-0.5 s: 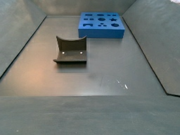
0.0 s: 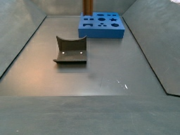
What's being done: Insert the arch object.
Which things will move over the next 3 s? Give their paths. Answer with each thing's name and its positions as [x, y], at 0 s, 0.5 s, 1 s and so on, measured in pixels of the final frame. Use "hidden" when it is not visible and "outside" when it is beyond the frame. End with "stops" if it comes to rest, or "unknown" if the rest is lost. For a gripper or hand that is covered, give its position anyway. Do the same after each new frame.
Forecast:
brown arch peg: [88, 6] [88, 9] [87, 12] [88, 12] stops

